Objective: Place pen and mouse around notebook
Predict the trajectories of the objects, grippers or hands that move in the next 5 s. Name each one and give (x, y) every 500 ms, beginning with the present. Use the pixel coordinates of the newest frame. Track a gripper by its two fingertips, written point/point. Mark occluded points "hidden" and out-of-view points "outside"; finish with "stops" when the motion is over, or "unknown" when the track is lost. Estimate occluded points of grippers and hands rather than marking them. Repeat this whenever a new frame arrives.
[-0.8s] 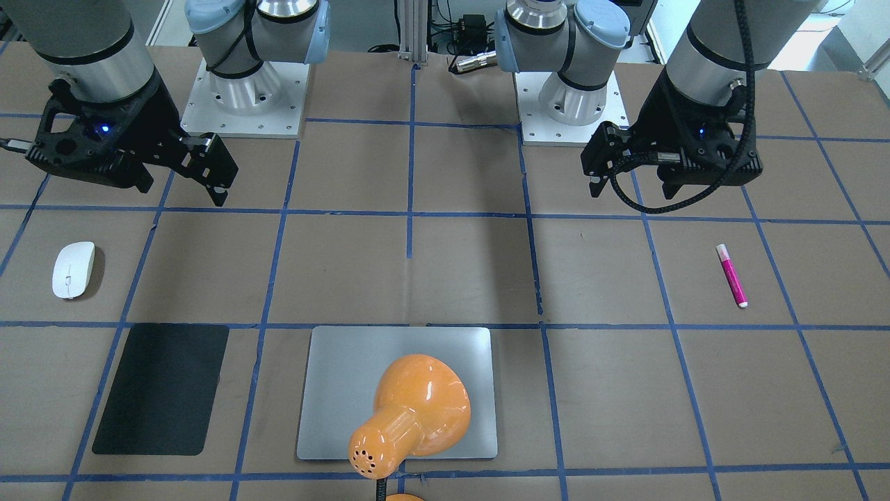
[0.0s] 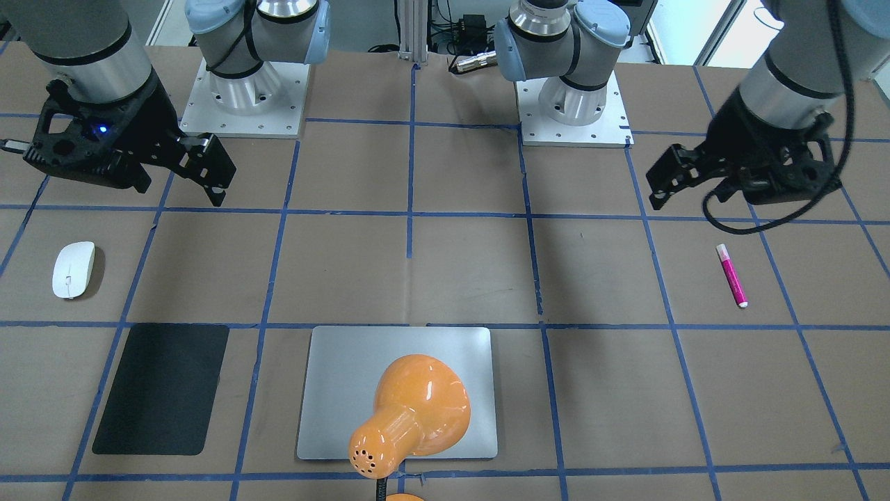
pink pen with white cap: (731, 276) (731, 276) (731, 276) (731, 276) (731, 276) (707, 269) (667, 258) (594, 251) (475, 249) (451, 258) (427, 268)
white computer mouse: (74, 270) (74, 270) (74, 270) (74, 270) (74, 270) (71, 270) (67, 271) (73, 291) (95, 340) (119, 354) (143, 367)
robot's left gripper: (714, 198)/(655, 205) (771, 253)/(731, 265) (777, 271)/(738, 279) (758, 278)/(727, 287) (741, 282)/(726, 287) (733, 280)/(727, 282) (699, 266)/(692, 268) (604, 258)/(598, 262) (489, 253)/(485, 260) (430, 267)/(429, 274) (421, 263)/(421, 272)
robot's right gripper: (219, 200)/(151, 188) (181, 201)/(114, 185) (92, 219)/(28, 202) (77, 249)/(18, 248) (102, 262)/(50, 272) (103, 271)/(53, 282) (97, 271)/(61, 278) (71, 285)/(36, 287) (114, 342)/(78, 341) (162, 377)/(127, 374) (171, 382)/(137, 379)

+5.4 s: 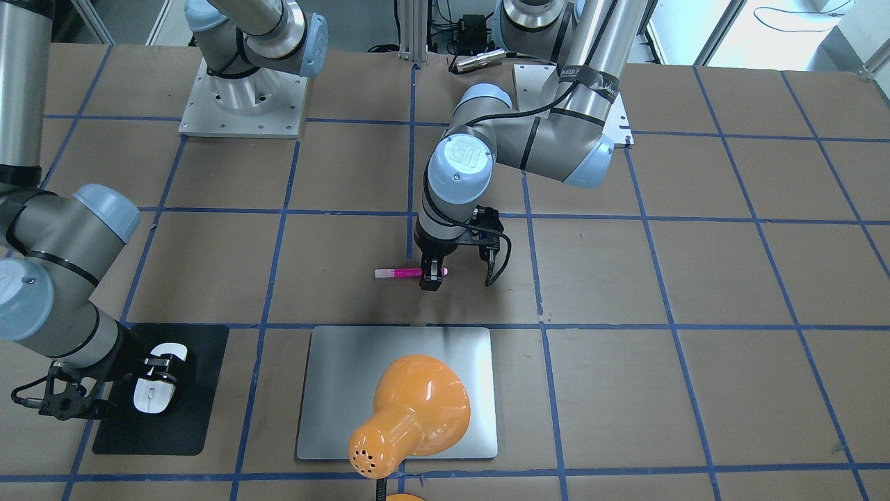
robot's left gripper: (427, 253)/(426, 284) (481, 250)/(466, 290) (577, 224)/(541, 255) (637, 189)/(579, 199) (649, 189)/(584, 190) (651, 202)/(586, 202) (655, 193)/(589, 193) (655, 185)/(588, 185) stops
robot's right gripper: (182, 382)/(143, 380) (190, 372)/(132, 372) (222, 277)/(158, 272) (244, 199)/(180, 192) (242, 175)/(176, 167) stops

